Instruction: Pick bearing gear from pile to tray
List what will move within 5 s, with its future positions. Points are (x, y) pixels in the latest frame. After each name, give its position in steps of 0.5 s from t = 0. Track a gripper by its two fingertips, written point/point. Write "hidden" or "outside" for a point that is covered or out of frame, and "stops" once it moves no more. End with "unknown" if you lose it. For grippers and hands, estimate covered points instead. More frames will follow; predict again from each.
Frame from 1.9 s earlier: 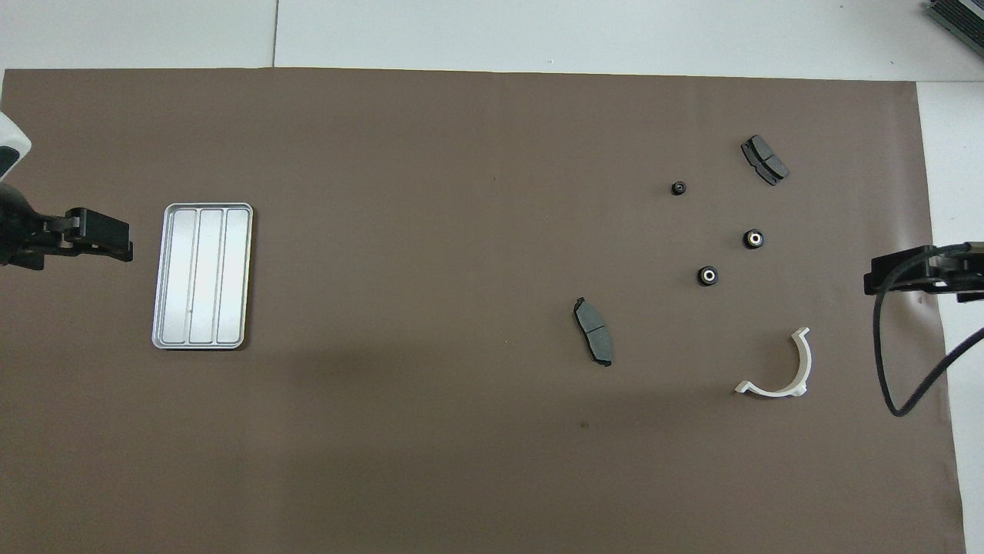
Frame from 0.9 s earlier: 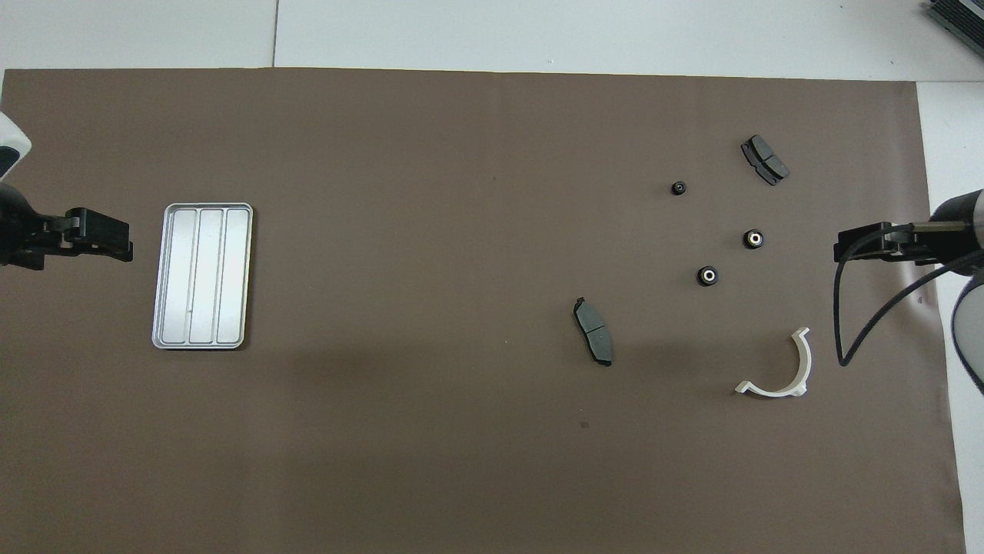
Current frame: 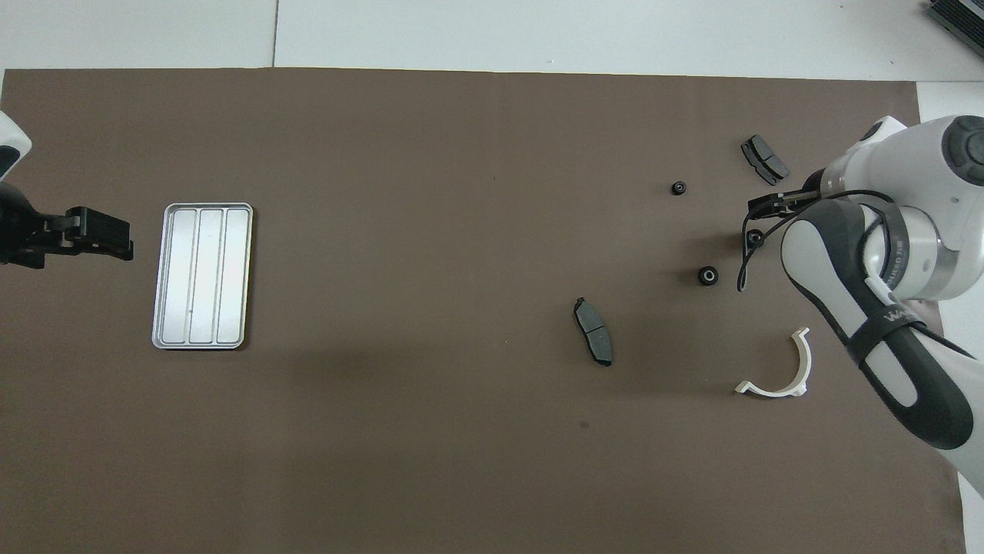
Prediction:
black bearing gear: (753, 239) (753, 239) (753, 239) (753, 239) hidden hidden hidden hidden hidden (463, 291) (463, 291)
robot's left gripper: (119, 249)/(34, 258) (125, 235)/(39, 242) (126, 238)/(41, 240) (124, 238)/(39, 240) (121, 238)/(36, 241) (121, 238)/(36, 241) (121, 238)/(36, 241) (121, 238)/(36, 241) (122, 241)/(38, 244) (126, 244)/(42, 246) (155, 242)/(70, 244)
robot's right gripper: (811, 206)/(756, 212) (792, 221)/(739, 226) (782, 234)/(736, 239) (770, 236)/(740, 239) (764, 237)/(745, 239) (741, 224)/(719, 223) (620, 241)/(599, 235) (520, 268)/(501, 260) (471, 293)/(453, 284) (499, 288)/(451, 265) (655, 228)/(596, 210)

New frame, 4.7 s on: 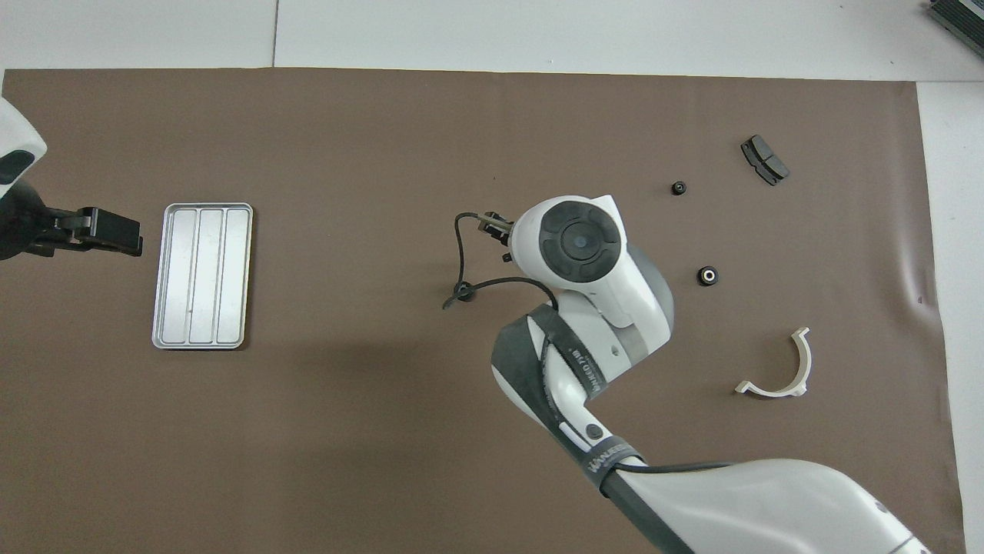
robot's left gripper: (129, 244)/(44, 246) (217, 235)/(134, 240) (376, 224)/(305, 238) (451, 228)/(389, 239) (486, 241)/(430, 249) (490, 270)/(437, 275) (491, 280)/(439, 284) (487, 284)/(440, 288) (471, 285)/(451, 287) (469, 284)/(450, 286) (374, 216)/(353, 220)
robot's right gripper: (558, 255)/(506, 230) (724, 226)/(662, 220) (756, 254)/(703, 266) (746, 269)/(696, 283) (743, 272)/(695, 285) (736, 275)/(694, 285) (729, 275)/(697, 283) (720, 274)/(702, 279) (710, 268)/(691, 270) (712, 250)/(690, 251) (694, 252)/(672, 252)

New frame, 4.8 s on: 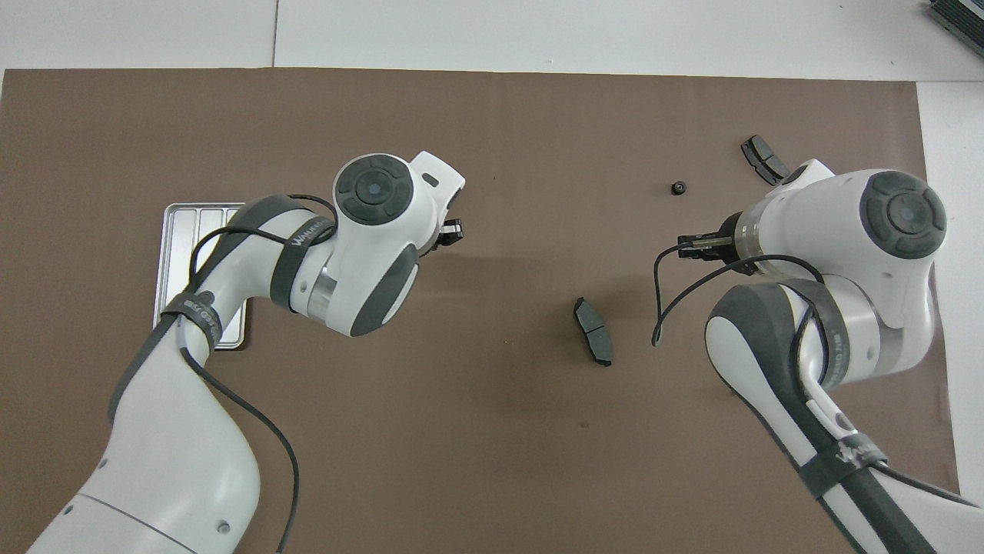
robot's left gripper: (431, 240)/(410, 244) (296, 212)/(274, 214) (213, 242)/(192, 241) (222, 259)/(193, 258) (246, 234)/(191, 235) (358, 226)/(303, 237) (455, 273)/(401, 281) (476, 300)/(431, 303) (473, 306)/(438, 308) (469, 312)/(448, 313) (454, 284)/(434, 286)
robot's right gripper: (710, 249)/(688, 250) (609, 268)/(587, 264) (488, 308)/(468, 302) (464, 319)/(444, 313) (473, 310)/(439, 303) (562, 247)/(507, 231) (696, 201)/(640, 197) (729, 184)/(674, 188) (712, 188)/(660, 192) (707, 190)/(665, 193) (699, 192)/(666, 193)

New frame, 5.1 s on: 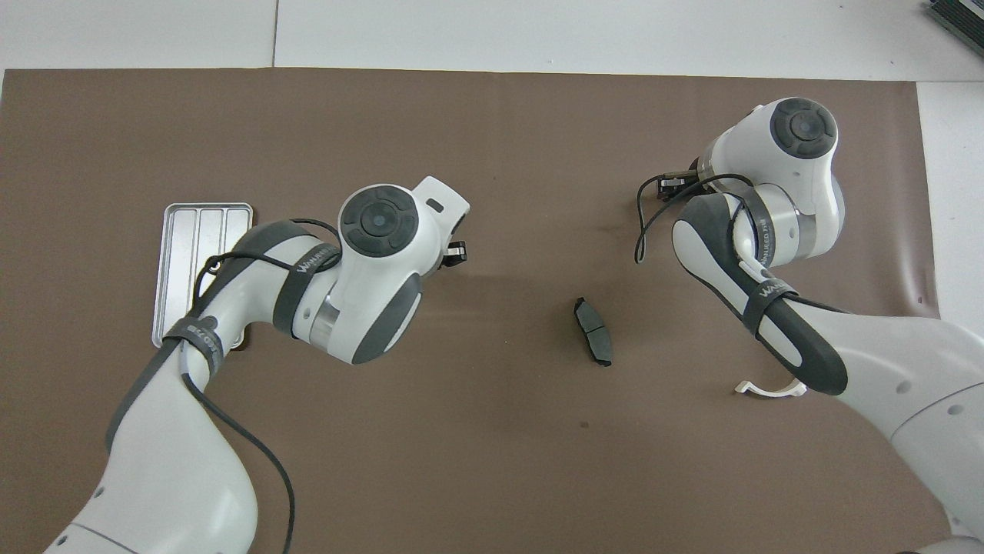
robot's left gripper: (439, 264)/(418, 267) (291, 219)/(269, 222) (175, 259)/(154, 257) (184, 305)/(164, 302) (194, 292)/(147, 283) (253, 250)/(192, 248) (316, 229)/(256, 240) (393, 209)/(336, 227) (463, 232)/(412, 241) (473, 265)/(432, 269) (467, 276)/(437, 278)
robot's right gripper: (697, 193)/(667, 194) (689, 190)/(675, 191) (683, 190)/(671, 190) (620, 198)/(607, 196) (498, 249)/(484, 245) (456, 284)/(443, 280) (477, 282)/(440, 271) (600, 205)/(543, 187) (718, 177)/(654, 162) (790, 192)/(717, 176) (911, 234)/(829, 218)

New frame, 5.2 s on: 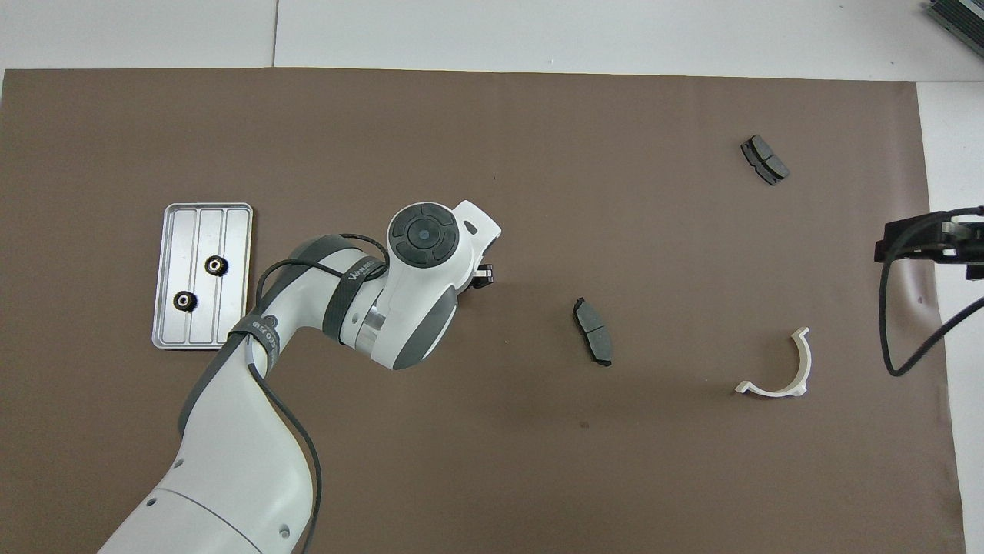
robot's left gripper: (463, 280)/(438, 282) (462, 284)/(443, 285) (459, 285)/(446, 286) (407, 232)/(393, 235) (276, 222)/(261, 224) (181, 249)/(167, 249) (172, 247)/(158, 247) (185, 239)/(143, 240) (157, 222)/(105, 224) (110, 231)/(34, 233) (88, 242)/(1, 244)
robot's right gripper: (967, 266)/(881, 249) outside/(906, 269) outside/(898, 269) (982, 281)/(896, 270) (982, 294)/(893, 284) (974, 290)/(886, 281) (973, 279)/(885, 269) stops

